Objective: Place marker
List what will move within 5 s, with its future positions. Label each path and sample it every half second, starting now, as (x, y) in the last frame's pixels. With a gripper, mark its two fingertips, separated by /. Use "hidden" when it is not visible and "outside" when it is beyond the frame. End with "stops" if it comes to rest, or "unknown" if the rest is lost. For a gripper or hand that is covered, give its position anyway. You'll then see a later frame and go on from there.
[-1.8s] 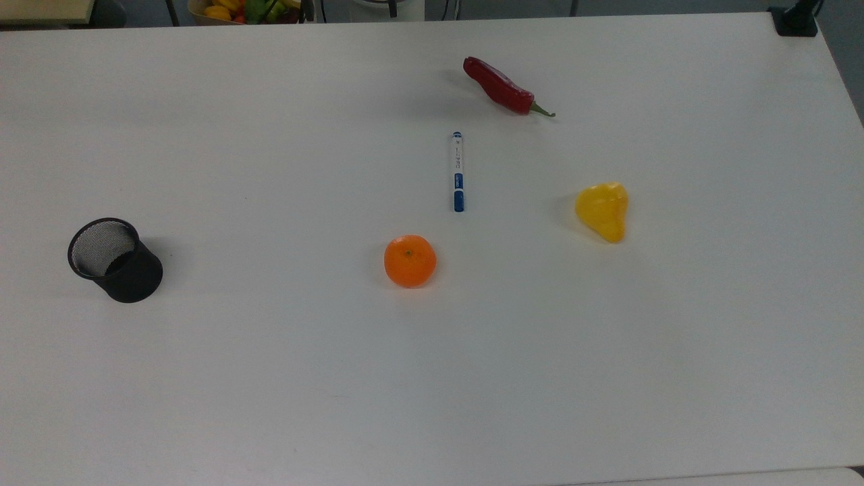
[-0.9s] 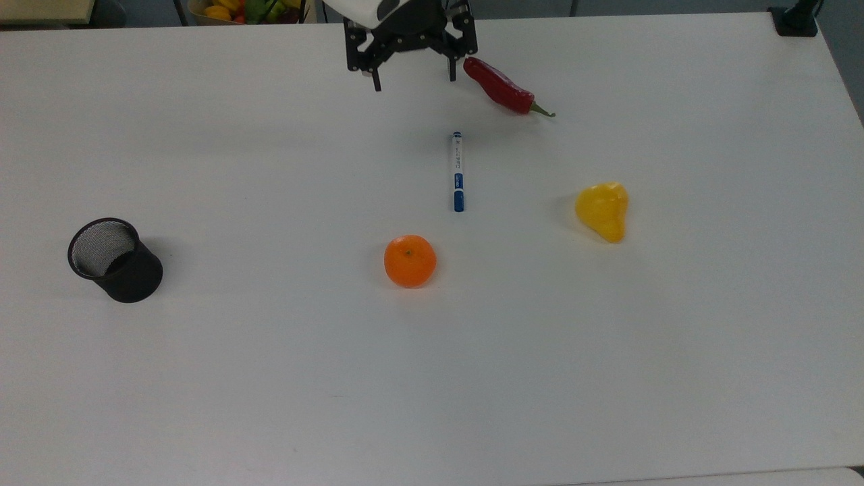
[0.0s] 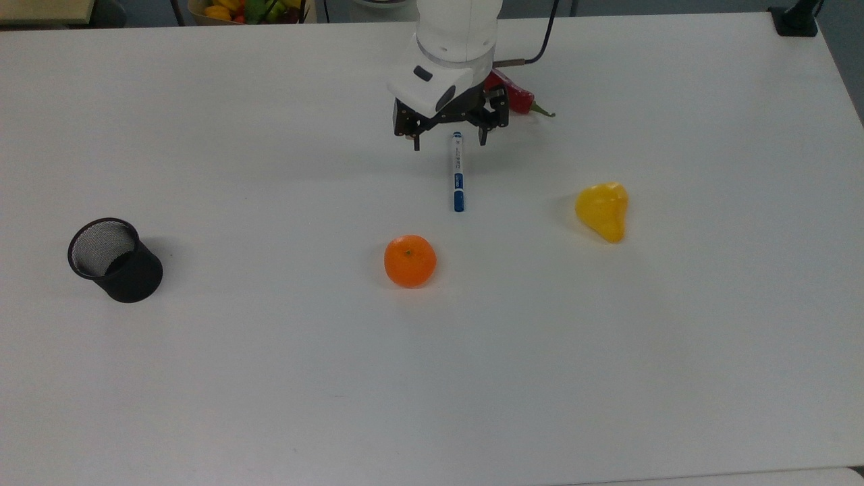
blue and white marker: (458, 171) (458, 171) (458, 171) (458, 171) (456, 171) (449, 164) (432, 134) (397, 85) (287, 79) (166, 101) (75, 149)
gripper: (419, 152)/(479, 147) (429, 172)/(484, 168) (440, 185)/(480, 182) (450, 190)/(471, 188) (453, 190)/(462, 189) (446, 187)/(456, 187) (430, 151)/(441, 151) (393, 93)/(405, 94) (293, 70)/(306, 71) (147, 101)/(159, 105) (59, 152)/(70, 157)

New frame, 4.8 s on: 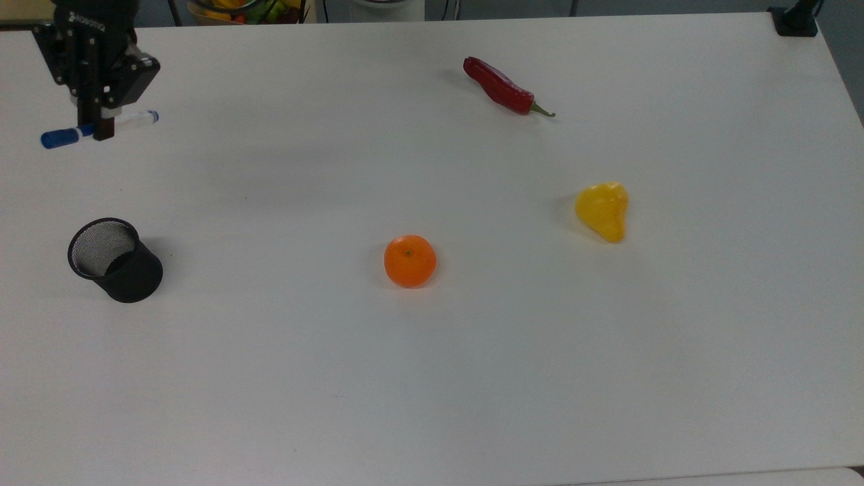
blue and white marker: (100, 130) (44, 173) (48, 210) (67, 240) (73, 245) (109, 266) (101, 257) stops
gripper: (90, 130)/(101, 134) (28, 173)/(38, 179) (35, 216)/(45, 221) (54, 246)/(64, 252) (60, 252)/(70, 258) (53, 245)/(86, 263) (43, 231)/(100, 262) (21, 202)/(78, 235) (119, 113)/(181, 136) (260, 44)/(328, 59) (319, 30)/(392, 38)

